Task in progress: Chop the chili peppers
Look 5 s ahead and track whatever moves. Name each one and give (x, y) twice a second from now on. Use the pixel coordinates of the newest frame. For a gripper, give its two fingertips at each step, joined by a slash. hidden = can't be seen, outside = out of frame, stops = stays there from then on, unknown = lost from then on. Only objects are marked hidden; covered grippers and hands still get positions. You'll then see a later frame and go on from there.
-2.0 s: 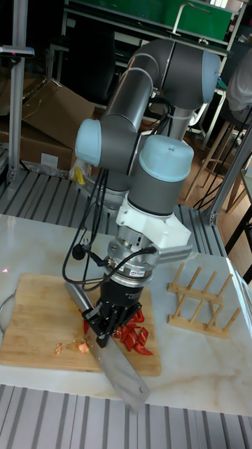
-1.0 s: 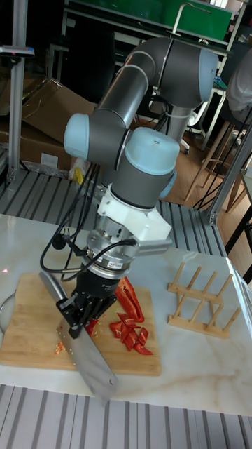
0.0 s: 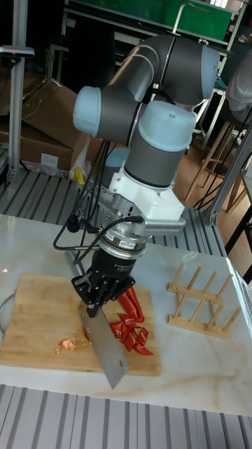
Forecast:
steel cleaver: (100, 327) (91, 333) (84, 339) (85, 343) (87, 346) (92, 347) (98, 347) (106, 348) (115, 349) (113, 347) (109, 346)
red chili piece: (90, 327) (90, 327) (90, 327) (90, 327) (90, 327) (94, 327) (99, 328) (98, 327) (93, 326) stops
black two-finger gripper: (90, 316)/(94, 315) (86, 321)/(90, 321) (84, 326)/(88, 327) (85, 330)/(89, 331) (87, 335)/(91, 335) (92, 335)/(96, 336) (98, 336)/(102, 337) (106, 337)/(110, 338) (115, 337)/(119, 339) (113, 335)/(116, 336) (109, 333)/(112, 335)

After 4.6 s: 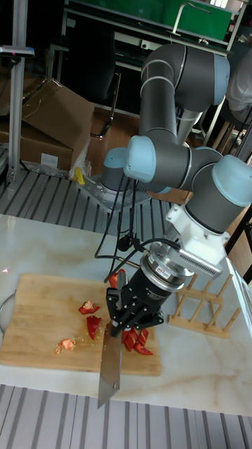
steel cleaver: (113, 346) (108, 345) (104, 344) (101, 343) (105, 337) (110, 331) (109, 324) (103, 316) (97, 308) (97, 306) (99, 307)
red chili piece: (93, 326) (91, 326) (89, 325) (87, 325) (80, 323) (74, 321) (71, 320) stops
black two-finger gripper: (112, 335)/(116, 336) (108, 333)/(111, 334) (103, 332)/(107, 333) (100, 331)/(103, 332) (101, 326)/(105, 326) (103, 320)/(107, 320) (100, 315)/(104, 314) (94, 308)/(97, 307) (88, 302)/(91, 300) (87, 300)/(90, 298) (90, 302)/(92, 300)

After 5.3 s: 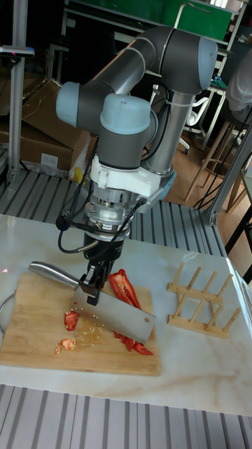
steel cleaver: (101, 308) (95, 309) (89, 310) (87, 309) (84, 308) (83, 309) (83, 309) (82, 310) stops
black two-finger gripper: (91, 303)/(94, 301) (85, 304)/(88, 302) (80, 305)/(83, 303) (78, 304)/(80, 302) (75, 304)/(78, 301) (74, 304)/(77, 302) (74, 305)/(77, 303) (73, 305)/(76, 303) stops

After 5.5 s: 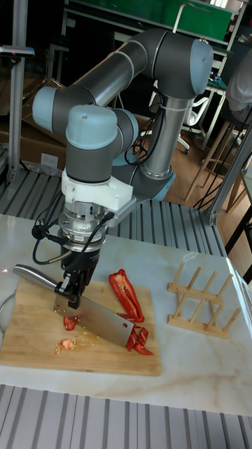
steel cleaver: (81, 312) (81, 312) (81, 312) (80, 312) (80, 312) (80, 313) (80, 313) (82, 314) (85, 316) (87, 314) (89, 308)
red chili piece: (71, 320) (71, 320) (71, 319) (70, 319) (70, 319) (70, 319) (70, 319) (73, 323) (75, 327) (77, 329) (77, 329)
black two-finger gripper: (72, 307)/(75, 305) (72, 307)/(75, 305) (71, 307)/(74, 305) (71, 307)/(74, 305) (71, 308)/(74, 305) (71, 308)/(74, 306) (71, 309)/(74, 306) (74, 310)/(76, 308) (76, 312)/(79, 310) (78, 310)/(81, 307) (79, 303)/(82, 301)

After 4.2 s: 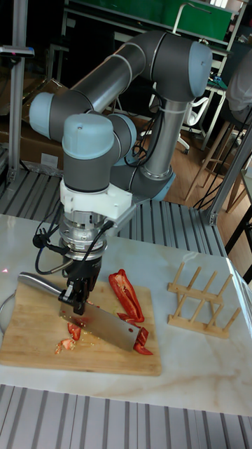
steel cleaver: (87, 317) (88, 312) (89, 306) (90, 301) (90, 311) (91, 321) (94, 329) (103, 333) (111, 336) (120, 334) (124, 333)
red chili piece: (76, 329) (77, 329) (78, 329) (78, 329) (78, 330) (78, 330) (80, 330) (84, 331) (88, 333) (90, 332) (92, 331)
black two-finger gripper: (78, 313)/(80, 311) (79, 307)/(81, 305) (80, 301)/(83, 299) (80, 296)/(83, 294) (80, 306)/(84, 304) (81, 316)/(84, 314) (84, 324)/(87, 322) (92, 327)/(96, 325) (101, 330)/(104, 328) (109, 328)/(112, 326) (114, 326)/(117, 324)

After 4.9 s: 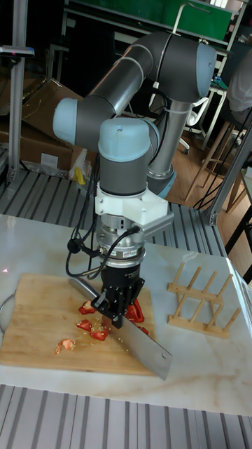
steel cleaver: (126, 333) (115, 331) (103, 329) (95, 328) (100, 330) (107, 333) (117, 336) (123, 336) (125, 330) (126, 318) (110, 310)
red chili piece: (92, 331) (92, 331) (92, 331) (93, 331) (96, 331) (102, 331) (112, 333) (117, 333) stops
black two-finger gripper: (116, 326)/(119, 324) (105, 324)/(108, 322) (94, 322)/(97, 320) (86, 320)/(89, 319) (91, 323)/(95, 322) (99, 325)/(103, 324) (109, 328)/(112, 327) (114, 328)/(118, 327) (117, 321)/(121, 319) (118, 309)/(122, 307) (103, 300)/(107, 300)

